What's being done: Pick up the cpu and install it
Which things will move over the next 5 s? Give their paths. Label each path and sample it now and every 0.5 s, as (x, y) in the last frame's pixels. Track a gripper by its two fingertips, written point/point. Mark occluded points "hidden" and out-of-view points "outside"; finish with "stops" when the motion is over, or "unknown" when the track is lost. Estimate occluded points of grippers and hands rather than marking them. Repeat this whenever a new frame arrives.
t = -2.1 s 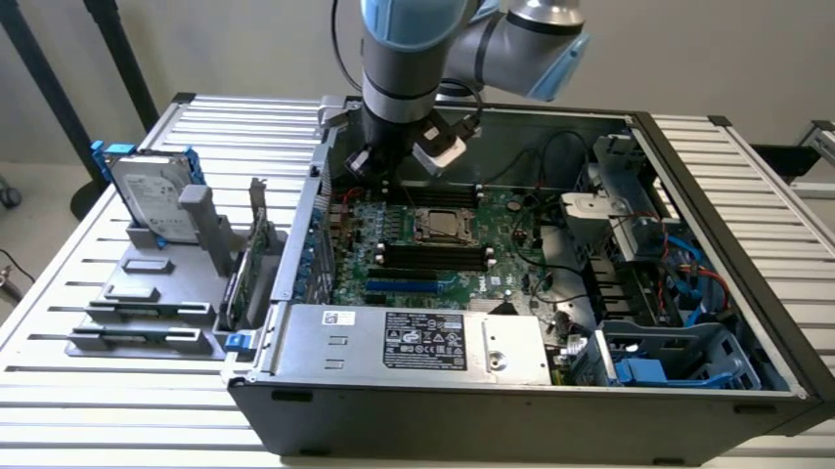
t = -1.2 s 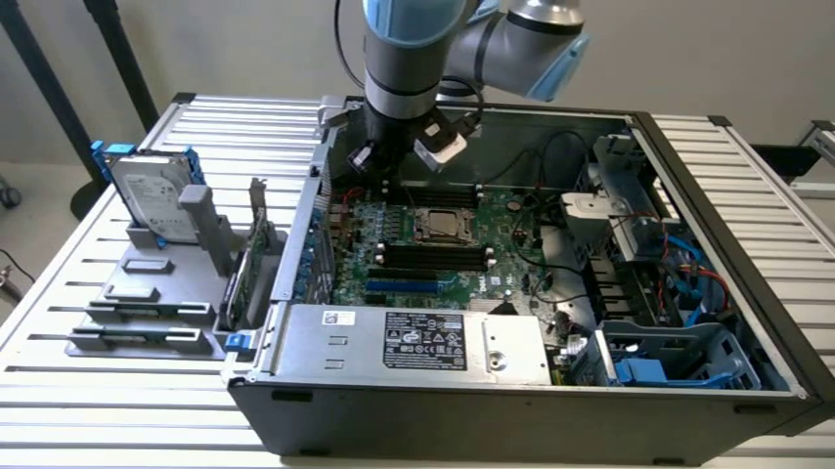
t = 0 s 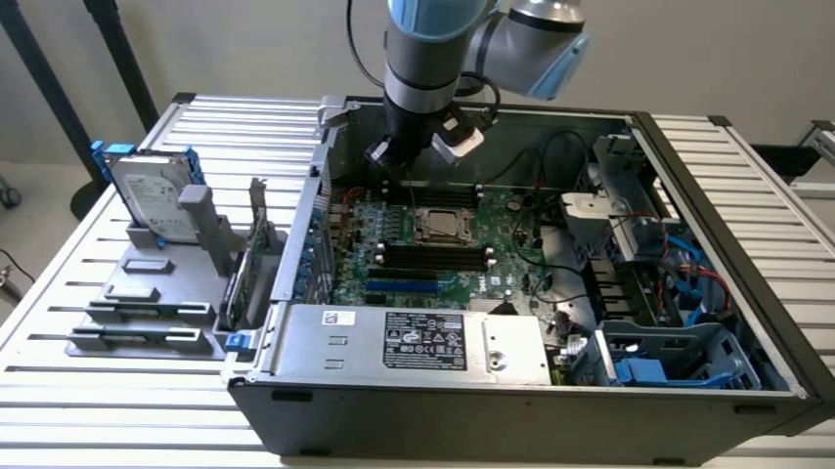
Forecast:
gripper: (406, 167)/(406, 167) (408, 167)/(408, 166) (408, 164)/(409, 163) (408, 161)/(409, 160) (406, 162)/(406, 161) (395, 164)/(396, 164) (388, 167)/(389, 166) (388, 171)/(388, 171) (389, 176)/(389, 175) (392, 176)/(392, 176) (397, 175)/(398, 175)

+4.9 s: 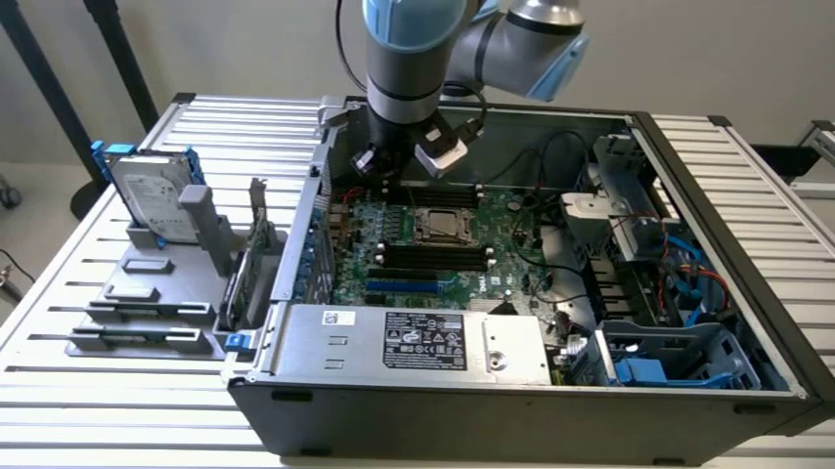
metal CPU socket lever: (410, 190) (414, 189) (420, 190) (430, 193) stops
gripper: (396, 175)/(396, 175) (404, 174)/(404, 174) (412, 174)/(412, 173) (419, 175)/(420, 175) (425, 179)/(426, 178) (426, 185)/(426, 184) (429, 188)/(429, 188) (428, 190)/(428, 190) (425, 191)/(425, 190) stops

